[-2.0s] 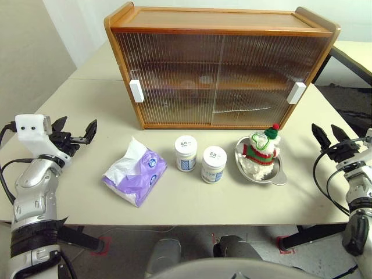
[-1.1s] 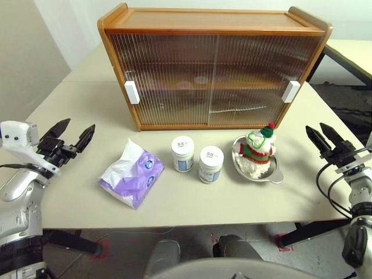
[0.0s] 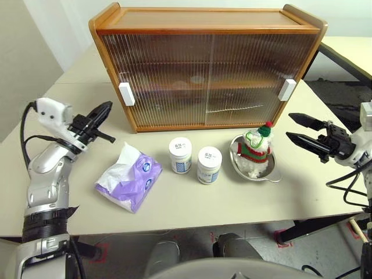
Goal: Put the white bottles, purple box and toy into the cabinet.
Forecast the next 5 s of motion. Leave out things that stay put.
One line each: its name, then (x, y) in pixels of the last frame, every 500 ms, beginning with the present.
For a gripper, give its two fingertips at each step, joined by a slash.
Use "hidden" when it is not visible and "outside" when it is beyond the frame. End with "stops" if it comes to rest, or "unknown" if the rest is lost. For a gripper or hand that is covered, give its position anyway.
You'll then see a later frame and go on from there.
ribbed glass sliding door: (164, 79) (167, 79) (175, 79) (194, 79) (195, 79) (195, 79) (204, 79) (213, 79) (226, 79) (232, 79) (237, 79)
left gripper: (109, 102)/(112, 103) (121, 99)/(124, 101) (132, 97)/(135, 99) (153, 98)/(155, 101) (171, 100)/(173, 102) (172, 101)/(174, 103) (173, 95)/(175, 97) (174, 89)/(176, 91) (181, 86)/(184, 90) (181, 85)/(187, 92) (162, 92)/(174, 101)
right gripper: (286, 133)/(288, 115) (282, 131)/(285, 112) (280, 130)/(283, 111) (274, 133)/(276, 112) (271, 133)/(272, 113) stops

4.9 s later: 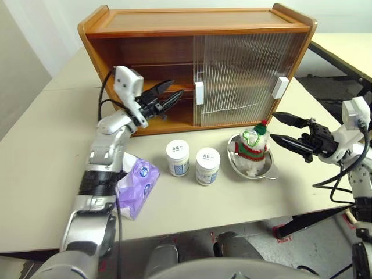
ribbed glass sliding door: (237, 78) (240, 79) (238, 79) (236, 79) (239, 80) (244, 81) (246, 81) (247, 81) stops
purple tissue pack: (127, 184) (130, 182) (131, 185) (134, 178) (142, 130) (143, 88) (150, 75) (158, 71) (167, 70) (170, 70) (172, 69)
white bottle with blue label: (178, 158) (180, 157) (179, 158) (178, 158) (180, 157) (183, 156) (184, 157) stops
left gripper: (174, 81)/(184, 90) (115, 138)/(131, 144) (115, 162)/(124, 167) (124, 160)/(127, 164) (123, 123)/(126, 126) (126, 83)/(129, 86) (134, 69)/(137, 71) (140, 61)/(145, 63) (149, 51)/(155, 54) (158, 64)/(163, 66) (167, 82)/(171, 84)
right gripper: (270, 134)/(272, 114) (267, 134)/(268, 113) (266, 136)/(267, 115) (266, 138)/(267, 117) (266, 136)/(266, 115) (264, 135)/(264, 114) (262, 133)/(262, 112) (260, 136)/(260, 115) (258, 140)/(257, 119) (256, 141)/(255, 120) (254, 142)/(253, 120)

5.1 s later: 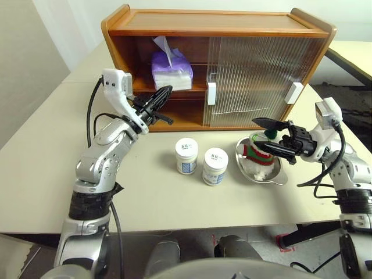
ribbed glass sliding door: (249, 81) (249, 81) (249, 81) (247, 81) (247, 81) (245, 81) stops
purple tissue pack: (172, 69) (171, 66) (170, 63) (167, 63) (167, 63) (164, 65) stops
white bottle with blue label: (187, 156) (186, 156) (186, 157) (185, 157) (185, 157) (184, 158) (183, 159) (180, 159) (166, 135) (164, 118) (167, 111)
left gripper: (169, 86)/(172, 87) (170, 79)/(173, 80) (167, 78)/(173, 81) (153, 93)/(172, 106) (155, 130)/(169, 149) (164, 153)/(173, 176) (179, 156)/(189, 177) (179, 159)/(189, 176) (165, 137)/(178, 148) (161, 122)/(176, 130) (160, 116)/(177, 122)
right gripper: (253, 142)/(252, 120) (253, 143)/(252, 121) (252, 144)/(252, 122) (253, 145)/(252, 124) (256, 152)/(251, 126) (253, 146)/(251, 121) (253, 146)/(252, 121) (252, 145)/(252, 121) (249, 135)/(252, 112) (243, 132)/(248, 110) (236, 130)/(244, 109)

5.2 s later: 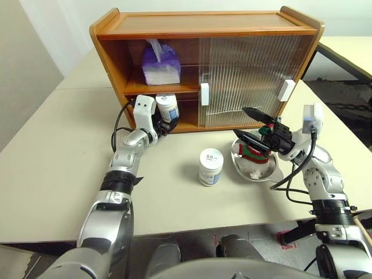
ribbed glass sliding door: (242, 80) (240, 80) (239, 80) (239, 80) (240, 80) (243, 80) (246, 80) (248, 80) (251, 80) stops
purple tissue pack: (161, 65) (159, 65) (158, 66) (158, 65) (159, 65) (163, 65) (166, 64) (170, 63) (173, 62) stops
white bottle with blue label: (168, 108) (166, 109) (166, 109) (167, 108) (168, 108) (170, 108) (173, 107) (175, 106) (178, 106) stops
white bottle with blue label: (210, 167) (209, 166) (208, 166) (209, 166) (210, 166) (211, 165) (213, 165) (215, 164) (217, 164) stops
left gripper: (160, 113)/(177, 119) (158, 114)/(176, 118) (158, 114)/(175, 118) (152, 115)/(170, 119) (144, 116)/(163, 120) (146, 115)/(156, 116) (151, 113)/(155, 113) (156, 112)/(159, 113) (158, 111)/(161, 112) (160, 111)/(163, 113) (164, 110)/(167, 112)
right gripper: (233, 130)/(242, 108) (232, 129)/(241, 108) (233, 131)/(242, 109) (232, 134)/(240, 111) (231, 136)/(238, 113) (230, 136)/(237, 114) (230, 136)/(237, 114) (229, 137)/(237, 115) (227, 139)/(235, 117) (226, 141)/(234, 118) (226, 142)/(232, 119)

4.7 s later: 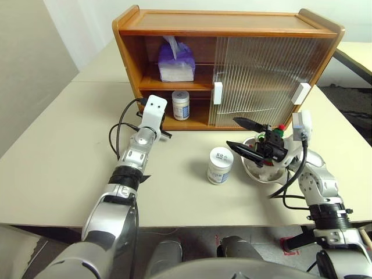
ribbed glass sliding door: (255, 81) (251, 80) (248, 80) (246, 80) (244, 80) (245, 80) (246, 80) (245, 80) (244, 81) (243, 81) (238, 80)
purple tissue pack: (177, 62) (171, 62) (168, 63) (166, 63) (164, 64) (163, 64) (165, 64) (165, 64) (163, 65) (163, 66) (156, 66)
white bottle with blue label: (181, 105) (179, 105) (180, 105) (186, 104) (192, 104) (194, 103) (195, 103) (196, 104) (194, 104) (194, 104) (189, 104)
white bottle with blue label: (220, 166) (217, 166) (215, 166) (213, 166) (212, 166) (213, 167) (213, 167) (213, 166) (212, 166) (213, 166) (196, 153)
left gripper: (162, 112)/(164, 113) (166, 110)/(169, 111) (170, 108)/(173, 109) (176, 107)/(179, 108) (183, 105)/(186, 106) (175, 115)/(179, 116) (172, 138)/(179, 151) (186, 160)/(192, 185) (204, 167)/(208, 192) (212, 162)/(220, 185) (195, 153)/(205, 168)
right gripper: (226, 141)/(233, 119) (225, 142)/(232, 119) (225, 143)/(232, 120) (225, 143)/(232, 120) (225, 144)/(232, 121) (226, 144)/(233, 121) (231, 144)/(237, 121) (238, 143)/(242, 119) (245, 139)/(251, 116) stops

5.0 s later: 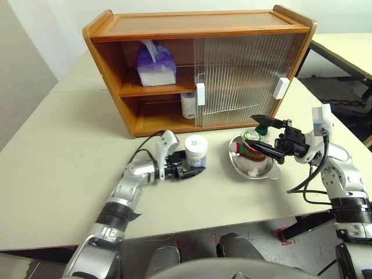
ribbed glass sliding door: (238, 80) (244, 81) (247, 81) (245, 81) (244, 81) (248, 81) (246, 81) (243, 81) (223, 81) (198, 82) (171, 82)
purple tissue pack: (156, 66) (162, 65) (166, 65) (164, 65) (162, 65) (167, 64) (165, 65) (162, 65) (158, 66) (159, 66) (163, 65)
white bottle with blue label: (189, 104) (194, 104) (196, 105) (195, 105) (193, 105) (197, 104) (196, 105) hidden (189, 105) (191, 105) (194, 104)
white bottle with blue label: (196, 153) (177, 125) (168, 111) (167, 109) (166, 108) (170, 107) (169, 108) (166, 108) (163, 109) (164, 108) (167, 108)
left gripper: (195, 153)/(205, 168) (172, 127)/(186, 135) (160, 115)/(178, 120) (157, 116)/(177, 121) (153, 118)/(177, 123) (182, 123)/(191, 126) (222, 106)/(224, 108) (212, 96)/(214, 98) (192, 96)/(194, 98) (165, 96)/(168, 98) (138, 96)/(141, 97)
right gripper: (245, 139)/(251, 116) (241, 138)/(247, 115) (239, 138)/(245, 115) (239, 138)/(245, 115) (239, 138)/(245, 115) (239, 137)/(245, 113) (240, 138)/(246, 115) (240, 138)/(246, 116) (238, 139)/(243, 116) stops

